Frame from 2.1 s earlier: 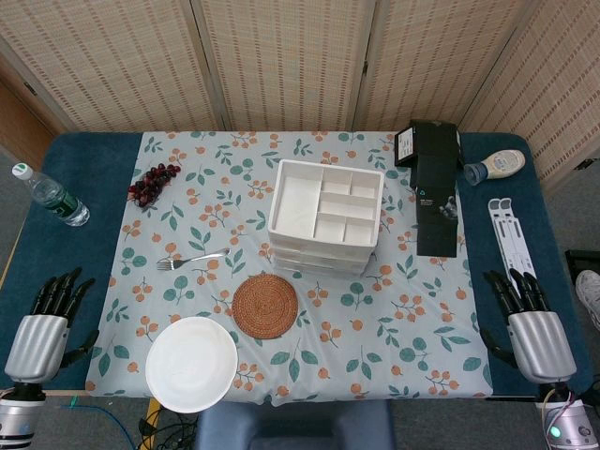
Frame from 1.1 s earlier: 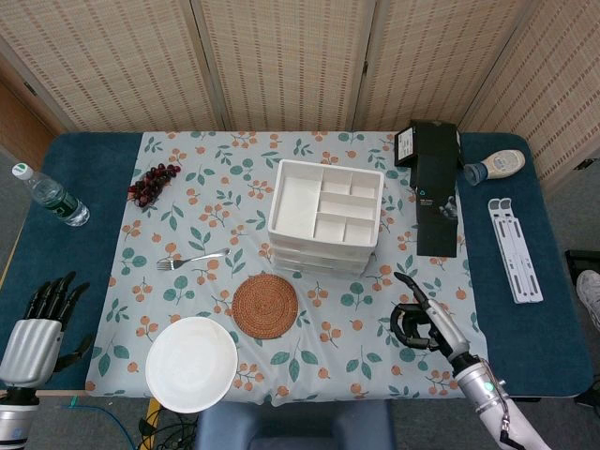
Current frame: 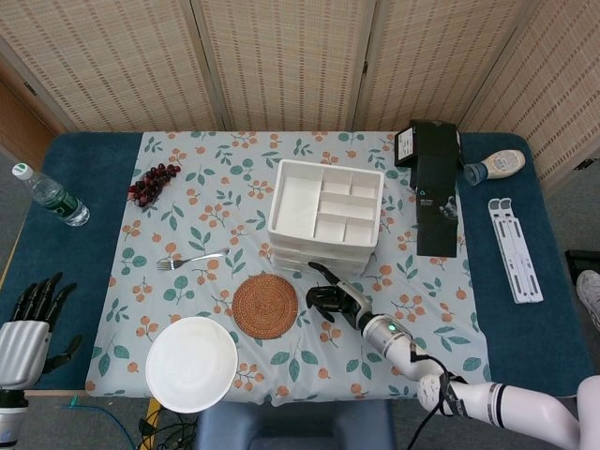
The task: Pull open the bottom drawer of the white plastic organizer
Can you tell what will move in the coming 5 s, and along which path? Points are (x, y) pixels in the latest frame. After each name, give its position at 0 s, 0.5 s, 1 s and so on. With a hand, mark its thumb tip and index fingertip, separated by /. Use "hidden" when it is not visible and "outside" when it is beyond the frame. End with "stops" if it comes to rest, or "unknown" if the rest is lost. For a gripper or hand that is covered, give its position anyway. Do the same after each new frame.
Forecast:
clear plastic drawer: (321, 242) (320, 242) (317, 245) (317, 247) (317, 247) (317, 247) (317, 247) (317, 247) (316, 253) (313, 266) (310, 278)
right robot hand: (332, 321)/(309, 263) (326, 317)/(304, 261) (323, 318)/(297, 264) (322, 326)/(296, 274) (309, 333)/(297, 283) (342, 309)/(330, 270) (346, 300)/(335, 267) (346, 294)/(332, 268) (346, 298)/(331, 275) (346, 312)/(329, 291) (346, 326)/(328, 305)

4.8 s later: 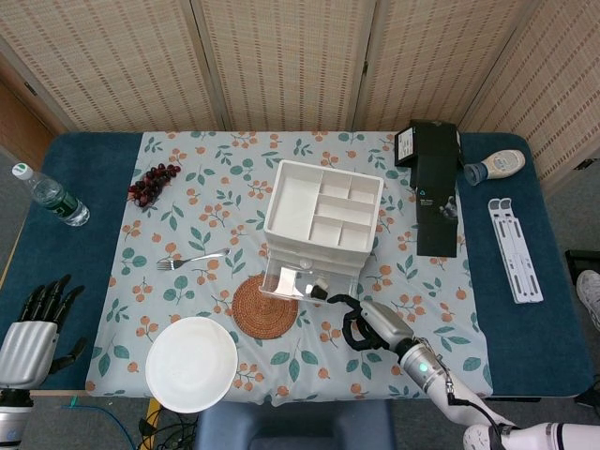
left robot hand: (85, 339)/(83, 286) (85, 339)/(83, 286) (84, 339)/(82, 286) (83, 339)/(82, 286) (80, 340)/(79, 287) (77, 341)/(77, 288) (76, 341)/(74, 289) (75, 342)/(72, 289) stops
right robot hand: (346, 323)/(328, 301) (346, 332)/(327, 310) (348, 334)/(331, 303) (340, 333)/(322, 280) (331, 325)/(304, 282) (319, 309)/(302, 280) (316, 305)/(305, 282) (316, 304)/(306, 284) stops

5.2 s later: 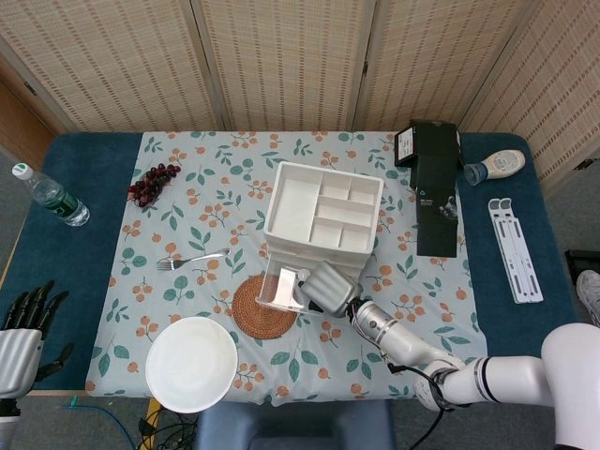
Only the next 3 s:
small white block: hidden hidden hidden hidden (380, 323) (369, 325) (367, 325)
left robot hand: (71, 344)/(67, 292) (71, 344)/(68, 291) (75, 341)/(72, 289) (81, 340)/(79, 287) stops
right robot hand: (314, 304)/(303, 287) (314, 303)/(302, 285) (328, 293)/(316, 277) (372, 325)/(359, 306) (383, 331)/(373, 311) (376, 329)/(364, 303) (378, 324)/(360, 286)

